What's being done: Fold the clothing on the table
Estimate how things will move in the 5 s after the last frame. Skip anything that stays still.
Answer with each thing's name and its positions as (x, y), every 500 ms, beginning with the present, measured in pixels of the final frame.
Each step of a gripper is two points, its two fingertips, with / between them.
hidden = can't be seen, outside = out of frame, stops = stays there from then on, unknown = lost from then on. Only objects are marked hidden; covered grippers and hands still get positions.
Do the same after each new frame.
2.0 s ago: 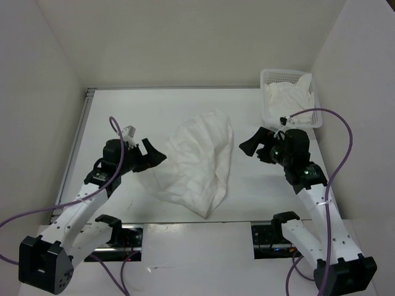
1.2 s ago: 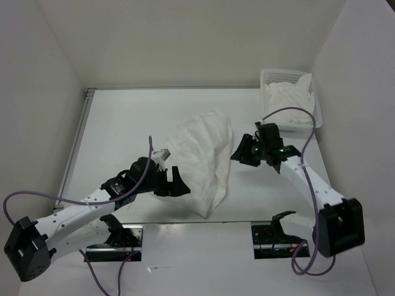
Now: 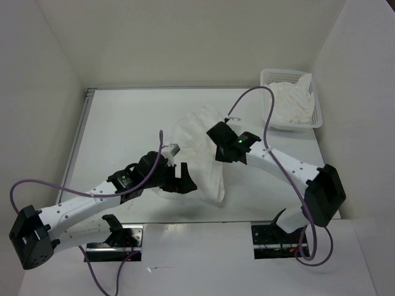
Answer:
white garment: (196, 157) (212, 149) (229, 141) (189, 96) (199, 126) (197, 139) (197, 141) (197, 141) (197, 141) (175, 139) (189, 127)
robot's left gripper: (181, 184)/(196, 187) (181, 181)/(196, 184) (175, 177)/(191, 180) (171, 169)/(188, 170) (168, 166)/(184, 167) (168, 170)/(184, 171) (157, 162)/(167, 158) (163, 166)/(167, 164) (171, 164)/(171, 164) (156, 123)/(156, 123) (179, 102)/(179, 102)
robot's right gripper: (222, 156)/(222, 156) (215, 108)/(215, 108) (214, 93)/(214, 93) (191, 46)/(191, 46) (200, 79)/(200, 79) (221, 149)/(236, 150) (212, 154)/(226, 156) (212, 151)/(226, 153) (213, 153)/(227, 155) (222, 156)/(236, 159) (214, 156)/(227, 160)

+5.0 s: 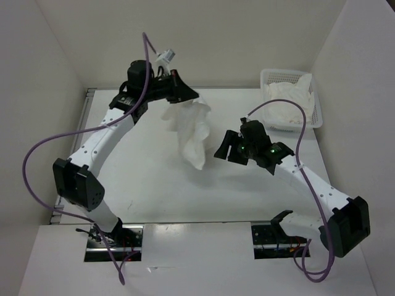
white garment: (190, 126) (192, 122) (180, 140) (177, 141) (176, 141) (176, 141) (185, 150) (207, 160) (205, 104) (198, 127) (204, 169)
robot's left gripper: (198, 94)/(198, 94) (156, 102)/(156, 102) (152, 136)/(152, 136) (147, 136)/(147, 136) (147, 138)/(147, 138) (144, 141)/(144, 141) (150, 145)/(150, 145) (158, 134)/(158, 134) (155, 77)/(155, 77) (157, 141)/(157, 141) (155, 171)/(155, 171)
robot's right gripper: (216, 155)/(228, 158) (226, 148)/(238, 153) (210, 167)/(222, 172) (191, 180)/(203, 184) (178, 178)/(184, 181) (185, 175)/(185, 175) (220, 149)/(220, 149) (237, 138)/(237, 138) (241, 79)/(241, 79) (235, 142)/(235, 142) (236, 189)/(236, 189)

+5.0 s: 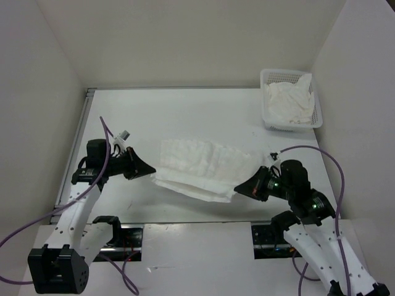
white garment: (204, 169) (206, 169) (208, 169) (212, 170) (214, 170) (214, 170) (215, 170) (216, 169) (220, 152) (220, 147) (221, 147)
robot's left gripper: (154, 169)/(154, 169) (167, 158)/(167, 158) (179, 151)/(180, 150) (171, 124)/(173, 123) (173, 132)/(175, 131) (172, 137)/(174, 136) (170, 140)/(171, 139) (166, 140)/(168, 138) (166, 140)/(168, 139) (166, 143)/(167, 142) (171, 143)/(172, 141)
robot's right gripper: (235, 188)/(235, 188) (235, 185)/(235, 185) (238, 171)/(242, 175) (240, 146)/(245, 149) (222, 162)/(233, 162) (210, 165)/(217, 162) (207, 172)/(210, 171) (213, 170)/(213, 170) (222, 141)/(222, 141) (237, 139)/(242, 139) (240, 117)/(248, 119)

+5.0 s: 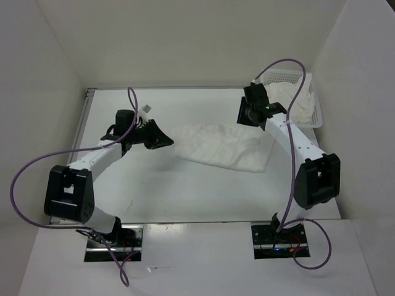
white garment: (222, 147) (216, 149) (209, 150) (204, 156) (199, 167) (199, 167) (199, 167) (198, 160) (200, 156) stops
robot's left gripper: (172, 143)/(173, 142) (186, 139)/(186, 139) (187, 139)/(187, 139) (186, 141)/(186, 141) (173, 131)/(183, 127) (165, 147)/(176, 143) (165, 148)/(173, 145) (168, 147)/(168, 147) (157, 145)/(157, 145) (154, 147)/(164, 140) (147, 131)/(162, 127)
robot's right gripper: (240, 121)/(247, 122) (235, 151)/(239, 152) (231, 144)/(235, 145) (201, 170)/(205, 170) (212, 149)/(219, 150) (227, 164)/(235, 166) (224, 170)/(229, 171) (231, 152)/(231, 152) (239, 153)/(239, 153) stops

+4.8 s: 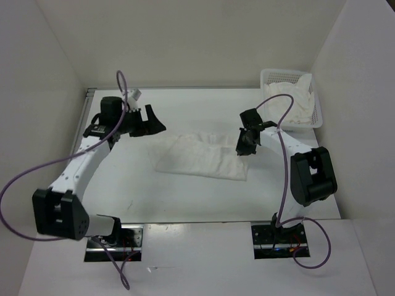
robot's left gripper: (149, 130)/(164, 128) (146, 150)/(163, 145) (112, 145)/(134, 140) (84, 151)/(107, 143) (110, 161)/(128, 165) (128, 128)/(147, 129) (152, 133)/(165, 134) (163, 134)/(170, 133) (171, 142)/(176, 141) (173, 144)/(177, 144) (176, 147)/(178, 147)

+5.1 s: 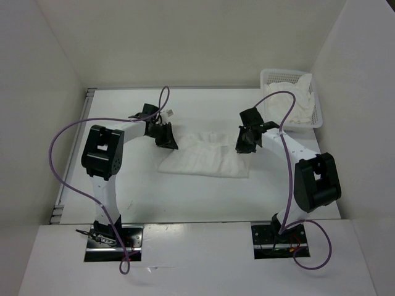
white garment: (202, 154) (202, 152) (201, 151) (200, 152) (199, 148) (197, 146) (196, 146) (196, 146) (198, 146) (200, 147) (203, 149)
robot's left gripper: (178, 148)/(178, 148) (174, 140)/(174, 140) (165, 149)/(165, 149) (163, 153)/(163, 153) (161, 144)/(161, 144) (153, 149)/(158, 147) (149, 128)/(158, 124) (166, 138)/(175, 135) (167, 140)/(175, 137) (173, 145)/(181, 143) (195, 158)/(198, 157)
robot's right gripper: (239, 152)/(239, 152) (238, 150)/(238, 150) (238, 145)/(238, 145) (237, 144)/(237, 144) (233, 133)/(233, 133) (232, 127)/(236, 128) (236, 127)/(248, 130) (231, 146)/(243, 150) (227, 151)/(234, 154) (233, 155)/(233, 155) (241, 157)/(241, 157)

